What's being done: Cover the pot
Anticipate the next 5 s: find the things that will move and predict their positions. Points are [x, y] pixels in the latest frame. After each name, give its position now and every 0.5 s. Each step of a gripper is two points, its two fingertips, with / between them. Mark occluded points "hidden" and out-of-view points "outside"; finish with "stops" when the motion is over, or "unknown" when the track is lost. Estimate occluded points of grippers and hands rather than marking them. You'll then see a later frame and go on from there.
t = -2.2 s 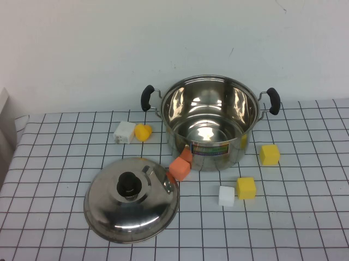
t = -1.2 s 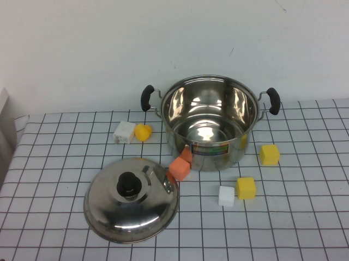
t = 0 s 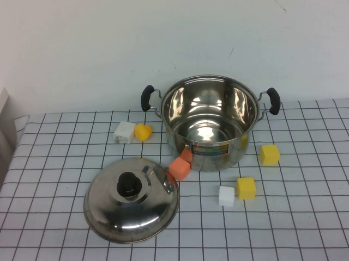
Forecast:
robot's left gripper: outside outside outside outside [83, 113]/[88, 114] [103, 126]/[119, 127] [98, 132]/[124, 134] [102, 165]/[127, 165] [109, 190]/[132, 194] [117, 158]/[143, 160] [120, 170]/[144, 172]

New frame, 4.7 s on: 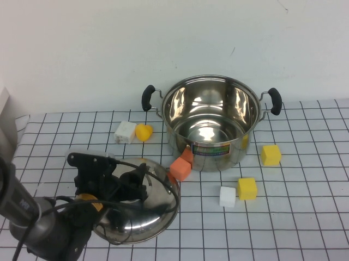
steel pot lid with black knob: [131, 200] [131, 200] [130, 160] [129, 120] [171, 104] [215, 98] [214, 104] [212, 100] [214, 104] [215, 106] [215, 108]
robot's left gripper: [118, 159]/[144, 161] [125, 170]/[139, 171] [103, 149]/[118, 149] [99, 84]/[116, 85] [184, 48]/[199, 49] [220, 63]/[235, 67] [221, 70]/[235, 74] [214, 65]/[228, 67] [218, 72]/[232, 74] [218, 73]/[231, 74] [221, 76]/[235, 78]

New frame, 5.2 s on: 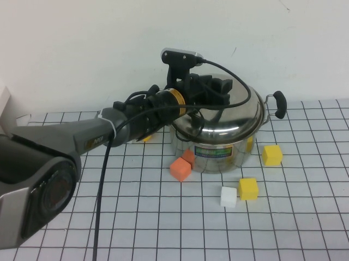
robot's left gripper: [221, 75]/[238, 77] [211, 49]/[230, 50] [185, 15]/[187, 15] outside outside outside outside outside outside outside outside

